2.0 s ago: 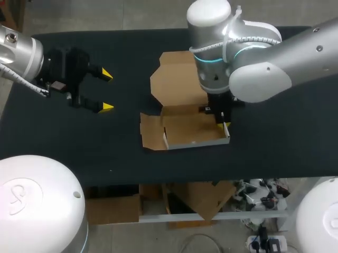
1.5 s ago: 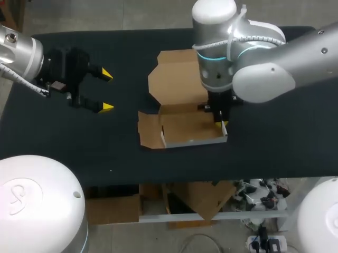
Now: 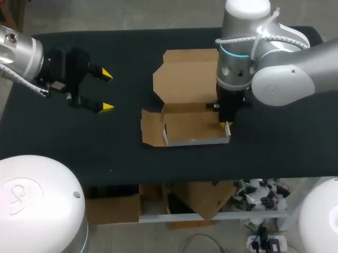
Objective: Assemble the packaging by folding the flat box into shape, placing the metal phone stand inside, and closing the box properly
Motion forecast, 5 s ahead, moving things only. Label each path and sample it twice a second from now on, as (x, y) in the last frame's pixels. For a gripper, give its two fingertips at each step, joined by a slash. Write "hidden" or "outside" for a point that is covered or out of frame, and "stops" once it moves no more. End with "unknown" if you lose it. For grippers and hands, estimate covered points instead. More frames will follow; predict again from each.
left gripper: (113, 78)/(114, 107) (113, 78)/(114, 107) (113, 78)/(114, 107) (113, 86)/(120, 111) (114, 100)/(130, 117) (116, 115)/(139, 117) (120, 122)/(143, 116) (123, 125)/(145, 116) (131, 128)/(146, 121) (140, 130)/(149, 126) (146, 130)/(152, 128)

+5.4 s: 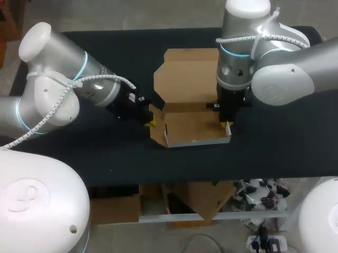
left gripper: (153, 127)/(156, 125) (158, 127)/(162, 123) (149, 124)/(161, 120) (141, 126)/(147, 123) (132, 127)/(134, 126) (133, 133)/(134, 132) (140, 135)/(141, 134) (145, 135)/(146, 134) (149, 134)/(150, 132) (154, 131)/(156, 129) (156, 131)/(161, 126)

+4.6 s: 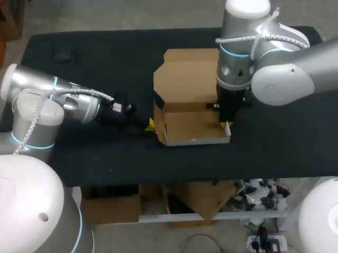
left gripper: (155, 131)/(157, 128) (156, 131)/(162, 125) (159, 132)/(165, 126) (162, 131)/(168, 125) (163, 129)/(171, 123) (164, 129)/(171, 123) (164, 129)/(172, 122) (164, 129)/(174, 123) (165, 129)/(176, 123) (165, 130)/(176, 125) (165, 130)/(175, 126)

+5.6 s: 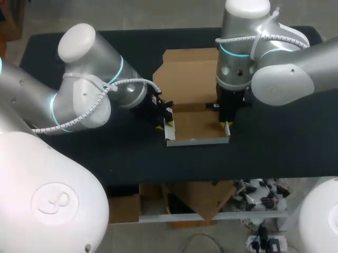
left gripper: (164, 130)/(173, 126) (164, 130)/(171, 127) (165, 130)/(170, 127) (165, 129)/(170, 128) (166, 129)/(169, 128) (166, 129)/(169, 129) stops

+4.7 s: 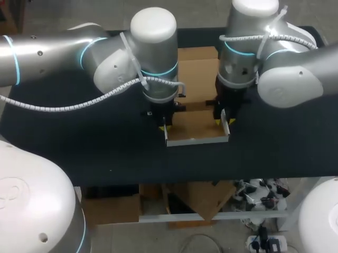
left gripper: (164, 131)/(167, 131) (164, 131)/(167, 131) (164, 132)/(167, 131) (164, 132)/(166, 131) (163, 132)/(166, 131) (163, 132)/(166, 131) (162, 131)/(165, 130) (160, 130)/(163, 130) (159, 130)/(162, 130) (159, 130)/(164, 130) (155, 131)/(165, 130)
right gripper: (219, 125)/(229, 124) (234, 122)/(237, 128) (249, 119)/(245, 131) (265, 116)/(252, 134) (270, 117)/(260, 136) (275, 118)/(267, 138) (277, 120)/(270, 141) stops

